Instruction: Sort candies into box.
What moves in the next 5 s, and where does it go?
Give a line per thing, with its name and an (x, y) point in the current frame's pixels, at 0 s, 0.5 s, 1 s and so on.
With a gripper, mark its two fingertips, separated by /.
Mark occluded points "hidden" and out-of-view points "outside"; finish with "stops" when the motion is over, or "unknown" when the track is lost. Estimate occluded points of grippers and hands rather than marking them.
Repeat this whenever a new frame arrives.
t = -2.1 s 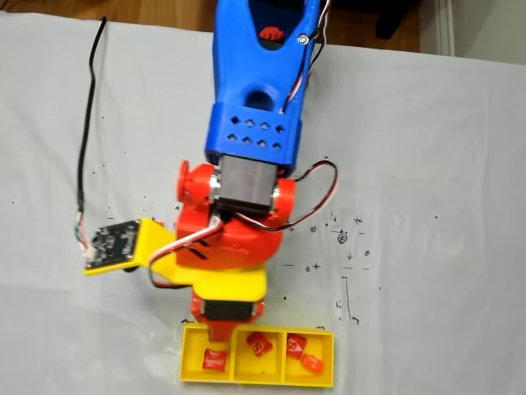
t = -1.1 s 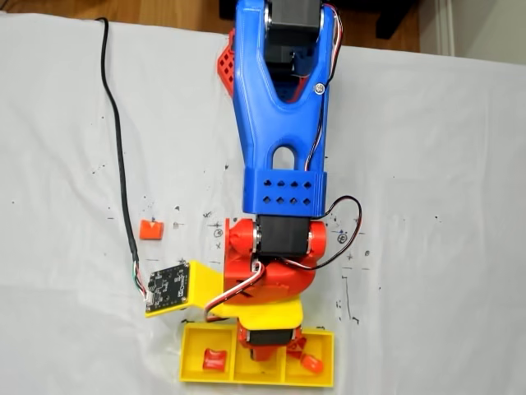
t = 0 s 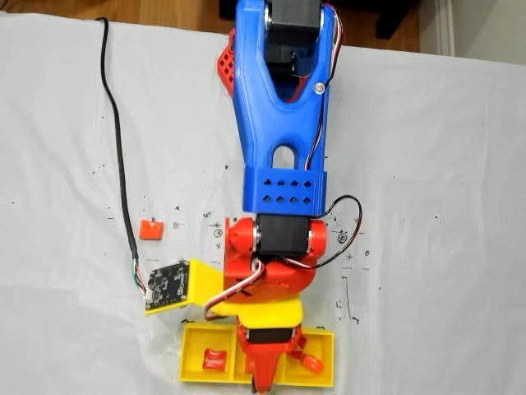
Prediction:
orange wrapped candy: (151, 230) hidden hidden (151, 230) (151, 230) hidden hidden hidden hidden (180, 304) (196, 329)
gripper: (289, 369)/(229, 372) (264, 342)/(262, 342) (198, 275)/(198, 275) (154, 235)/(153, 235) (156, 230)/(104, 242) (158, 246)/(103, 256) (164, 252)/(115, 262) (164, 253)/(151, 256) (173, 281)/(158, 282) (209, 324)/(192, 323) (225, 354)/(209, 353)

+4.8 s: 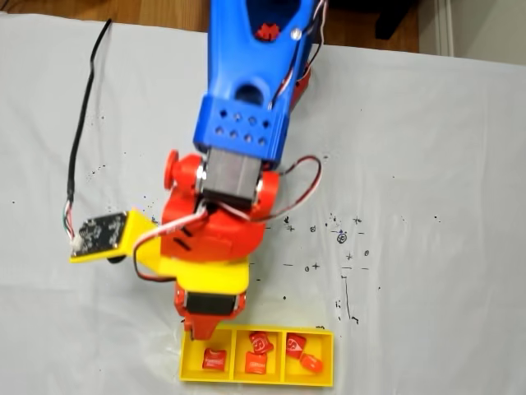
orange wrapped candy: (196, 324) (198, 336) (200, 348) (201, 357) (201, 354) (200, 346) (198, 337) stops
gripper: (227, 339)/(210, 339) (226, 365)/(209, 364) (235, 379)/(220, 379) (235, 384)/(219, 384) (235, 385)/(207, 385) (233, 372)/(170, 372) (226, 359)/(225, 359) (238, 285)/(238, 285) (266, 219)/(266, 219) (274, 216)/(274, 216) (276, 212)/(266, 212)

